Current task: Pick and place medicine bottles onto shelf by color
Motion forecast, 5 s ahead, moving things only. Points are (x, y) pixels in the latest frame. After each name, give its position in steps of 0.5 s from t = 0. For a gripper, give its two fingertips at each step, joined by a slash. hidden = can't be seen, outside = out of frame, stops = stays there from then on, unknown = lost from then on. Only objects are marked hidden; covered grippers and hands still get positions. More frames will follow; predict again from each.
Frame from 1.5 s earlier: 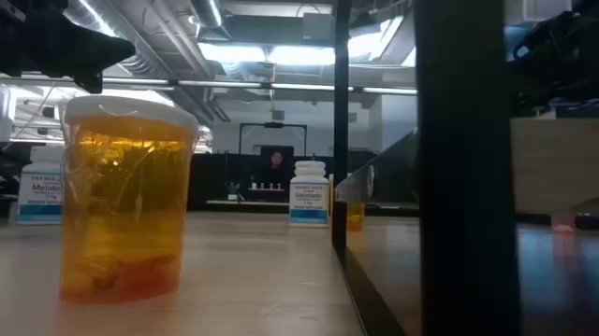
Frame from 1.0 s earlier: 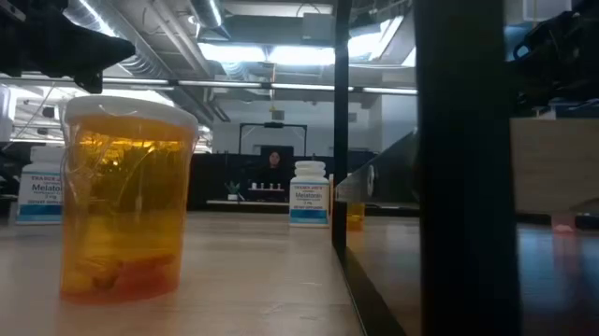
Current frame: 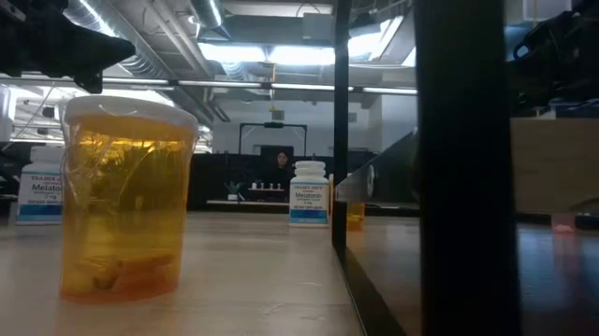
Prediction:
robot's left gripper: (134, 49)/(132, 47) (134, 49)/(132, 47) (134, 49)/(132, 48) outside outside (146, 7)/(146, 5) (135, 47)/(136, 45) (135, 46)/(136, 44) (119, 55)/(121, 53) (117, 62)/(119, 60) (112, 60)/(114, 58)
robot's right gripper: (475, 68)/(461, 81) (475, 68)/(461, 81) (475, 68)/(461, 81) (475, 68)/(461, 81) (475, 69)/(461, 80) (479, 61)/(463, 70) (498, 29)/(475, 42) (499, 18)/(474, 35) (475, 41)/(453, 59) (470, 53)/(449, 72) (470, 53)/(449, 71)

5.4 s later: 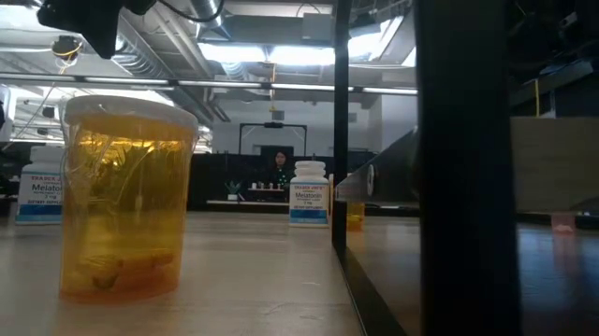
white melatonin bottle: (44, 186) (44, 186) (44, 186) (44, 186) (44, 186) (44, 186) (45, 186) (46, 186) (51, 185) (96, 154) (150, 127)
robot's left gripper: (107, 58)/(109, 56) (96, 64)/(109, 56) (81, 80)/(99, 70) (57, 106)/(73, 104) (45, 137)/(61, 140) (40, 154)/(56, 159) (48, 163)/(63, 169) (57, 172)/(70, 176) (64, 173)/(75, 175) (85, 158)/(95, 157) (166, 120)/(175, 112)

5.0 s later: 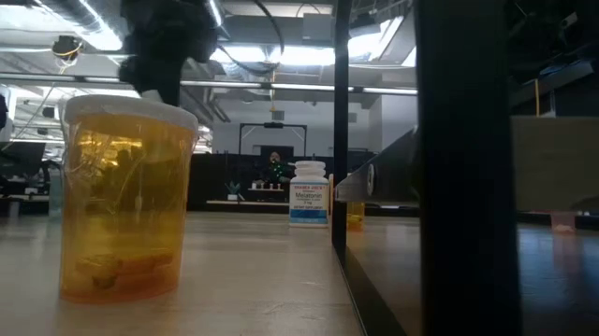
white melatonin bottle: (150, 127) (191, 152) (204, 176) (206, 176) (207, 176) (208, 176) (207, 176) (206, 176) (205, 178) (205, 183) (206, 188)
robot's left gripper: (166, 120)/(175, 112) (201, 152)/(204, 148) (214, 168)/(216, 165) (214, 168)/(217, 165) (214, 168)/(216, 165) (214, 168)/(216, 165) (213, 168)/(216, 165) (211, 168)/(214, 164) (211, 168)/(213, 164) (211, 175)/(212, 172) (213, 177)/(215, 174)
robot's right gripper: (470, 53)/(449, 71) (470, 53)/(449, 71) (470, 53)/(449, 71) (464, 58)/(446, 75) (447, 74)/(438, 86) stops

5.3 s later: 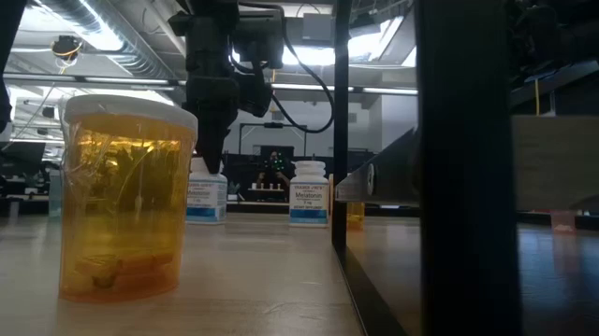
robot's left gripper: (213, 177)/(215, 174) (224, 146)/(228, 139) (200, 81)/(203, 66) (168, 91)/(165, 77) (157, 129)/(153, 115) (161, 142)/(166, 133) (178, 139)/(192, 128) (187, 139)/(207, 129) (188, 138)/(204, 130) stops
robot's right gripper: (447, 74)/(438, 86) (447, 74)/(438, 86) (447, 74)/(438, 86) (447, 74)/(438, 86) (445, 68)/(439, 86) (439, 59)/(437, 83) (432, 29)/(429, 53) (409, 20)/(408, 36) (357, 40)/(352, 56) (341, 90)/(338, 104) (339, 92)/(335, 105)

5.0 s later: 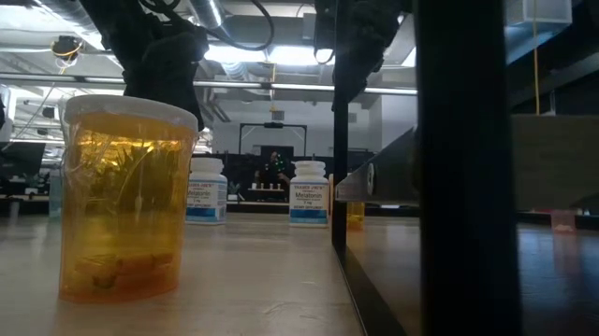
white melatonin bottle: (309, 194) (309, 194) (309, 194) (309, 194) (309, 194) (309, 194) (309, 194) (309, 194) (313, 182) (323, 150) (350, 99)
robot's right gripper: (339, 92)/(335, 105) (337, 90)/(333, 104) (329, 99)/(323, 114) (318, 121)/(310, 134) (310, 128)/(301, 140) (313, 137)/(303, 148) (312, 144)/(302, 152) (312, 165)/(301, 172) (309, 167)/(303, 172) (309, 145)/(305, 153) (355, 64)/(350, 78)

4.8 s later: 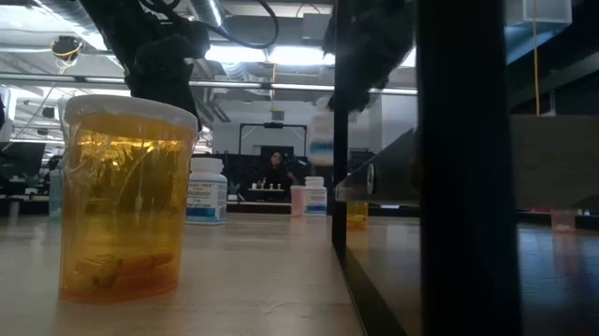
white melatonin bottle: (328, 132) (372, 67) hidden (538, 35) (554, 38) hidden hidden hidden hidden (444, 58) (507, 28)
robot's left gripper: (191, 136)/(200, 133) (203, 131)/(208, 125) (226, 97)/(229, 79) (250, 13)/outside (249, 10)/outside (249, 10)/outside (249, 10)/outside (249, 10)/outside (249, 10)/outside (246, 14)/outside (244, 13)/outside
robot's right gripper: (332, 97)/(328, 109) (392, 3)/(383, 29) outside/(458, 10) outside/(480, 5) outside/(501, 17) outside outside outside outside/(558, 8) outside/(434, 23) outside

